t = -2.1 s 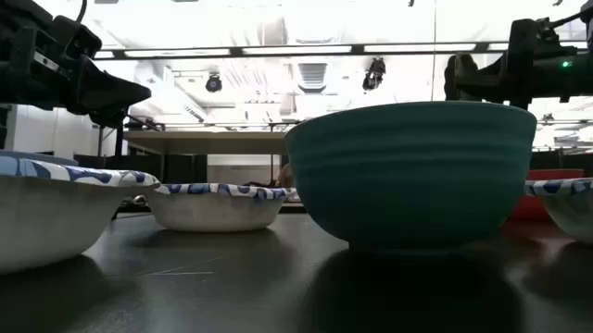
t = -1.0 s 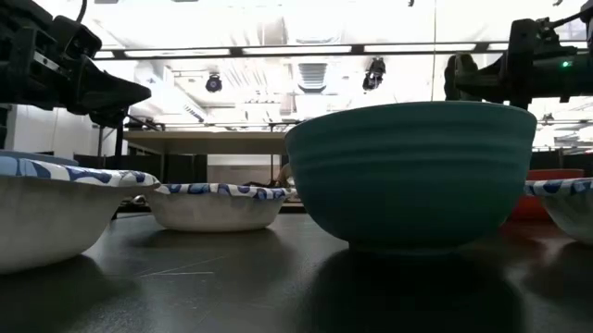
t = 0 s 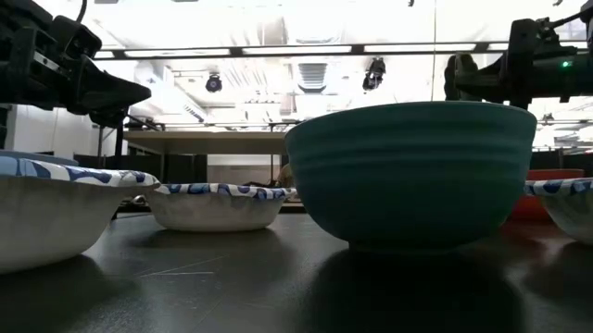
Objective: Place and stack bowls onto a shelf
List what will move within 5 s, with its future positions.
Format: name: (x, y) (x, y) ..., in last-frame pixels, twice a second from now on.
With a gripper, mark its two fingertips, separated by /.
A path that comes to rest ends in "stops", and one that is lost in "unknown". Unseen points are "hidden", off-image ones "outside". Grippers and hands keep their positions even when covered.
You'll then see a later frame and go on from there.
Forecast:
left gripper: (151, 93)/(148, 91) (152, 77)/(150, 73) (154, 60)/(152, 55) (153, 35)/(152, 30) (151, 6)/(148, 1) outside outside (212, 33)/(209, 30) (208, 43)/(206, 40) stops
right gripper: (455, 86)/(457, 81) (455, 86)/(457, 81) (455, 81)/(457, 77) (457, 62)/(459, 57) (447, 41)/(449, 34) (431, 57)/(430, 48) (431, 92)/(422, 77) (433, 130)/(415, 112) (440, 166)/(427, 155) (443, 195)/(436, 190) (440, 173)/(437, 169)

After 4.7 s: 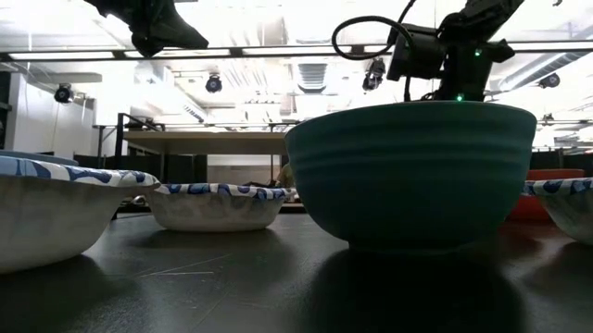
blue-patterned paper bowl: hidden hidden (360, 46) (293, 92) (263, 116) (257, 122) (243, 121) (215, 119) (189, 117) (183, 119) (182, 119)
left gripper: (208, 45)/(206, 43) (209, 45)/(206, 42) (210, 40)/(207, 37) (200, 30)/(198, 28) (197, 27)/(194, 25) (201, 33)/(198, 30) (204, 33)/(201, 30) (199, 22)/(196, 19) (194, 11)/(192, 9) (194, 10)/(192, 8) (203, 22)/(200, 19)
right gripper: (441, 196)/(438, 192) (437, 147)/(434, 143) (402, 36)/(400, 31) (327, 83)/(325, 79) (300, 107)/(293, 104) (302, 120)/(294, 117) (293, 124)/(288, 121) (262, 116)/(259, 112) (231, 109)/(229, 105) (207, 124)/(204, 120) (253, 92)/(250, 87)

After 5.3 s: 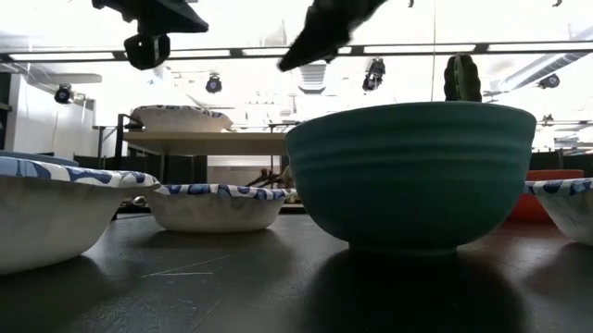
blue ribbed bowl: (17, 190) (17, 190) (17, 190) (17, 190) (17, 190) (17, 190) (34, 152) (207, 22) (284, 51) (288, 75) (292, 100)
left gripper: (208, 29)/(205, 26) (183, 37)/(177, 34) (122, 43)/(95, 35) (34, 62)/(15, 53) (3, 146)/(0, 132) (7, 182)/(5, 175) (20, 135)/(23, 130) (183, 0)/(187, 0) (280, 44)/(281, 38) (283, 70)/(283, 65) (286, 96)/(285, 91)
right gripper: (281, 71)/(278, 66) (353, 56)/(350, 50) (387, 39)/(384, 32) (390, 40)/(388, 33) (393, 38)/(390, 31) (394, 36)/(392, 30) (397, 43)/(395, 36) (397, 44)/(395, 38) (402, 48)/(399, 42) (405, 59)/(403, 52) (409, 69)/(406, 63)

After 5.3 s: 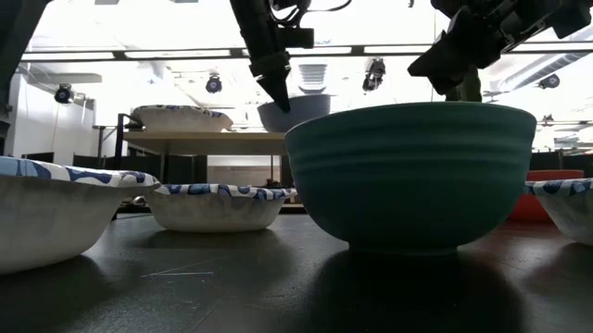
red bowl: (537, 194) (537, 194) (537, 194) (537, 194) (537, 194) (537, 194) (537, 194) (537, 194) (537, 194) (537, 194) (533, 181)
left gripper: (287, 112)/(286, 107) (280, 102)/(282, 99) (281, 94)/(283, 93) (279, 63)/(284, 59) (256, 22)/(259, 17) (254, 36)/(257, 30) (252, 49)/(254, 44) stops
right gripper: (410, 76)/(408, 69) (410, 76)/(408, 69) (410, 78)/(407, 71) (408, 66)/(405, 59) (406, 99)/(403, 92) (408, 105)/(404, 99) (409, 112)/(406, 106) (464, 144)/(448, 133) (496, 165)/(473, 155) (501, 183)/(490, 176) (494, 176)/(490, 172)

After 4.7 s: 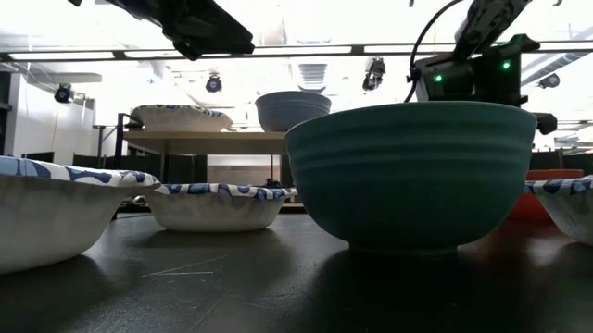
red bowl: (537, 194) (530, 172) (393, 68) (342, 72) (311, 81) (301, 94) (291, 100) stops
left gripper: (251, 52)/(254, 46) (251, 52)/(254, 46) (252, 53)/(254, 41) (247, 49)/(252, 38) (245, 45)/(251, 35) (247, 41)/(253, 30) (248, 42)/(253, 30) (246, 51)/(252, 39) (174, 113)/(183, 99) (144, 152)/(153, 139) (126, 184)/(135, 172)
right gripper: (501, 190)/(497, 185) (489, 167)/(485, 164) (373, 53)/(372, 48) (326, 60)/(324, 55) (295, 66)/(291, 61) (295, 59)/(288, 53) (318, 54)/(309, 46) (357, 76)/(350, 69) (388, 87)/(383, 80) (395, 89)/(391, 82) (397, 89)/(393, 82)

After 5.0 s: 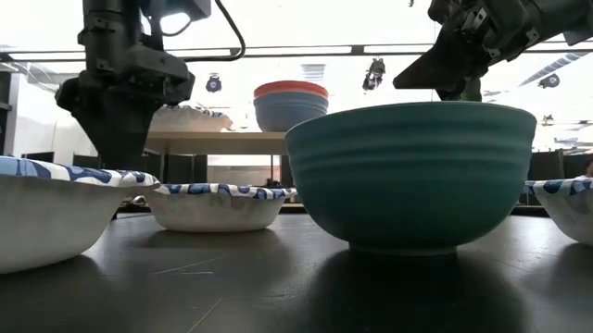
blue-patterned paper bowl: (182, 119) (182, 119) (182, 119) (182, 119) (182, 119) (182, 119) (182, 119) (187, 119) (192, 119) stops
blue-patterned paper bowl: (216, 206) (216, 206) (216, 206) (216, 169) (215, 106) (204, 79) (185, 76) (188, 93) (191, 109) (193, 113) (195, 114)
left gripper: (126, 184)/(135, 172) (143, 193)/(156, 183) (158, 206)/(168, 200) (173, 169)/(177, 164) (187, 96)/(190, 90) (181, 66)/(184, 61) (162, 65)/(165, 61) (165, 71)/(170, 70) (168, 77)/(176, 79) (170, 90)/(176, 91) (170, 106)/(174, 106)

